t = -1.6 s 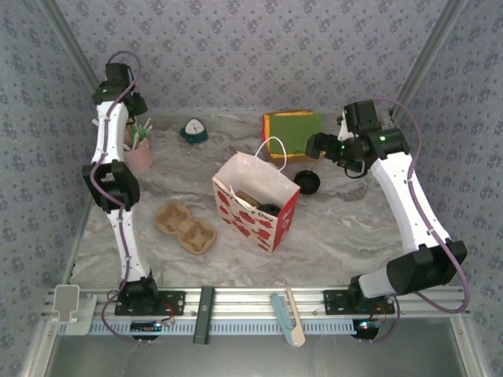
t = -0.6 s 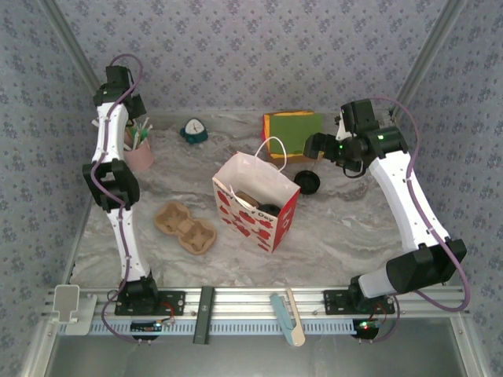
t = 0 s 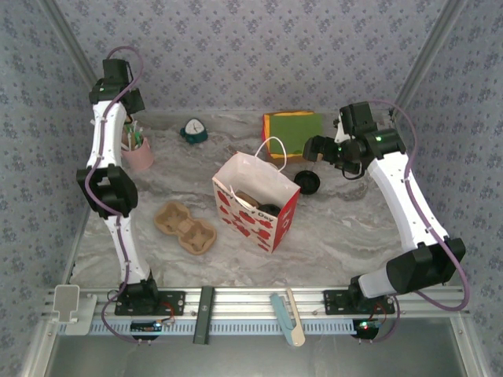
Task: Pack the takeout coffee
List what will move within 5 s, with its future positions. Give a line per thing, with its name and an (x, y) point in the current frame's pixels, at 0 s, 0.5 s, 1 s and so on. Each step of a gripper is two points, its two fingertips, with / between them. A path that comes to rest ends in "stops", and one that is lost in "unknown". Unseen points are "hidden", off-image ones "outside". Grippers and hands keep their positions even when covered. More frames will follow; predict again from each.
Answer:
white wrapped straw: (136, 133) (136, 126) (136, 119) (139, 107) (173, 104) (220, 134) (240, 166) (253, 188) (266, 203) stops
robot's left gripper: (128, 107)/(129, 107) (126, 104)/(126, 104) (126, 94)/(126, 94) (120, 73)/(120, 73) (152, 60)/(152, 59) (216, 98)/(217, 98) (238, 138)/(238, 138) (236, 150)/(252, 155) (205, 135)/(238, 137) (193, 140)/(225, 137) (193, 143)/(224, 140)
robot's right gripper: (308, 155)/(337, 164) (310, 155)/(338, 163) (309, 155)/(338, 163) (308, 155)/(336, 164) (307, 155)/(335, 163) (306, 161)/(334, 168) (305, 164)/(333, 171) (304, 158)/(333, 166) (299, 139)/(318, 143) (288, 137)/(305, 138) (292, 142)/(302, 142)

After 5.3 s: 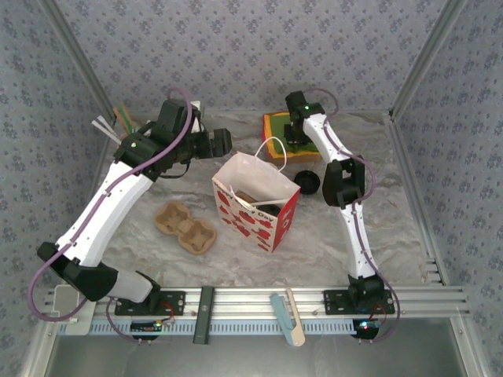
robot's right gripper: (294, 142)/(299, 142) (296, 135)/(298, 135) (297, 132)/(298, 132) (299, 129)/(304, 129) (290, 130)/(306, 130) (284, 137)/(302, 135) (288, 136)/(299, 135) (285, 135)/(305, 134) (288, 139)/(301, 138) (291, 134)/(300, 133) (293, 128)/(302, 127)

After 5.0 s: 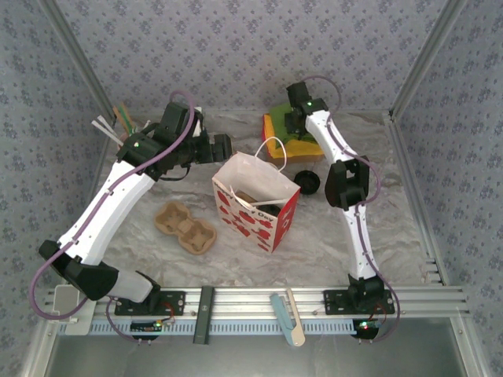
green napkin: (297, 124) (304, 112) (296, 116) (285, 124) (273, 131) (274, 146) (274, 161) (268, 174) (264, 185) stops
robot's left gripper: (194, 151)/(225, 147) (196, 149)/(227, 145) (197, 151)/(227, 147) (198, 152)/(227, 148) (190, 155)/(220, 151) (181, 159)/(211, 155) (177, 160)/(207, 156) (178, 160)/(208, 156) (171, 159)/(201, 152) (169, 159)/(198, 151) (174, 159)/(202, 151)
robot's right gripper: (294, 128)/(302, 127) (301, 116)/(310, 117) (302, 114)/(311, 115) (303, 104)/(312, 105) (273, 136)/(285, 131) (265, 160)/(274, 151) (257, 172)/(274, 155) (258, 167)/(279, 149) (302, 147)/(338, 139) (303, 162)/(334, 159) (283, 180)/(298, 174)

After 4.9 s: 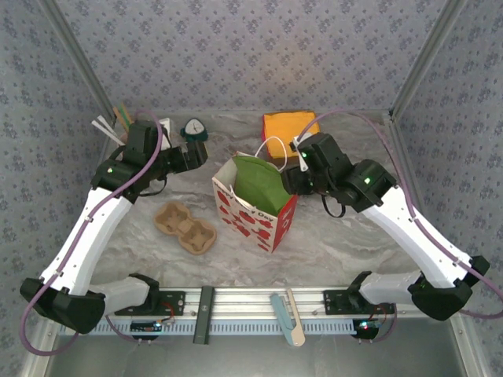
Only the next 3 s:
robot's left gripper: (173, 159)/(202, 151) (172, 159)/(201, 150) (172, 160)/(200, 152) (159, 168)/(189, 161) (126, 194)/(154, 185) (136, 185)/(163, 180) (140, 183)/(167, 179)
robot's right gripper: (287, 177)/(304, 171) (278, 184)/(287, 180) (261, 199)/(273, 192) (301, 170)/(332, 166) (342, 174)/(372, 180) (344, 180)/(371, 184) (338, 179)/(365, 182)

